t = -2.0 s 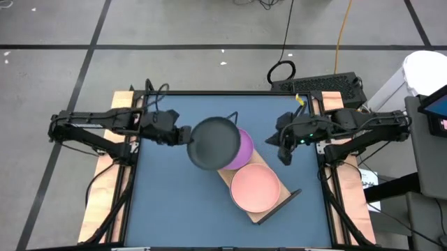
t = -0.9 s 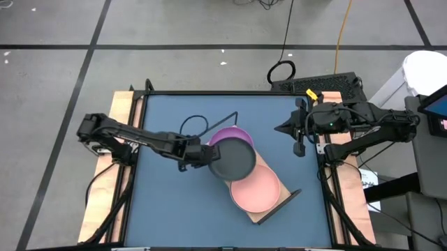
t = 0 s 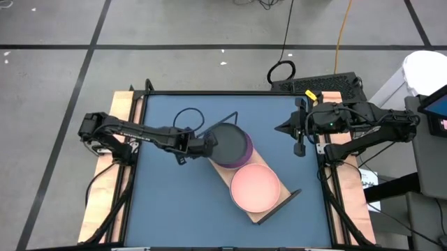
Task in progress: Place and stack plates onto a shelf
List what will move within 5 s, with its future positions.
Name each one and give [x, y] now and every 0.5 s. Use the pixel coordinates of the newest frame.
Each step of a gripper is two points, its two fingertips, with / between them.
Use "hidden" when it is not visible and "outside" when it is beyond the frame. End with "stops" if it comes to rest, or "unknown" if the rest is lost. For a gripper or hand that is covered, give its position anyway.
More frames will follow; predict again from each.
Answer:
dark gray plate: [225, 144] [231, 140] [231, 144] [231, 147] [233, 147] [234, 145] [234, 145] [233, 145] stops
robot's left gripper: [205, 149]/[206, 149] [210, 147]/[211, 147] [211, 153]/[213, 153] [211, 157]/[212, 156] [213, 156]/[218, 154] [211, 158]/[217, 156] [217, 164]/[222, 163] [211, 158]/[216, 158] [210, 157]/[215, 158] [212, 170]/[216, 173] [219, 191]/[220, 197]
robot's right gripper: [275, 129]/[275, 129] [275, 129]/[275, 129] [275, 129]/[275, 129] [275, 129]/[275, 129] [275, 129]/[275, 129] [268, 148]/[268, 148] [263, 147]/[263, 147] [258, 145]/[258, 145] [254, 145]/[254, 145] [255, 147]/[255, 147] [261, 155]/[261, 155]

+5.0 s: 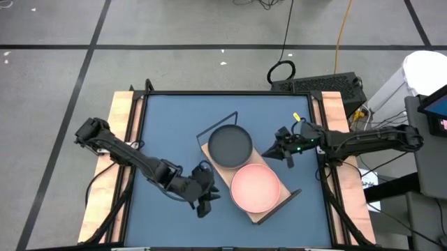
robot's left gripper: [219, 191]/[220, 197] [225, 189]/[225, 190] [206, 169]/[206, 169] [192, 153]/[192, 153] [193, 139]/[193, 139] [203, 152]/[203, 152] [203, 157]/[203, 157] [202, 158]/[202, 158] [197, 154]/[197, 154] [185, 151]/[185, 151] [181, 151]/[181, 151]
robot's right gripper: [261, 155]/[261, 155] [268, 157]/[268, 157] [271, 151]/[271, 151] [271, 147]/[271, 147] [271, 137]/[271, 137] [273, 138]/[273, 138] [275, 152]/[275, 152] stops

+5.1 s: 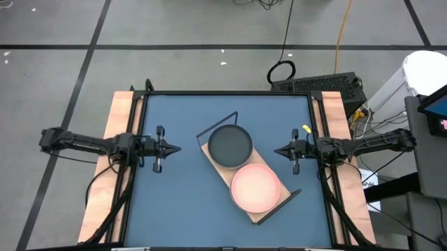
robot's right gripper: [274, 152]/[274, 152] [274, 152]/[274, 152] [276, 150]/[276, 150] [280, 148]/[280, 148] stops

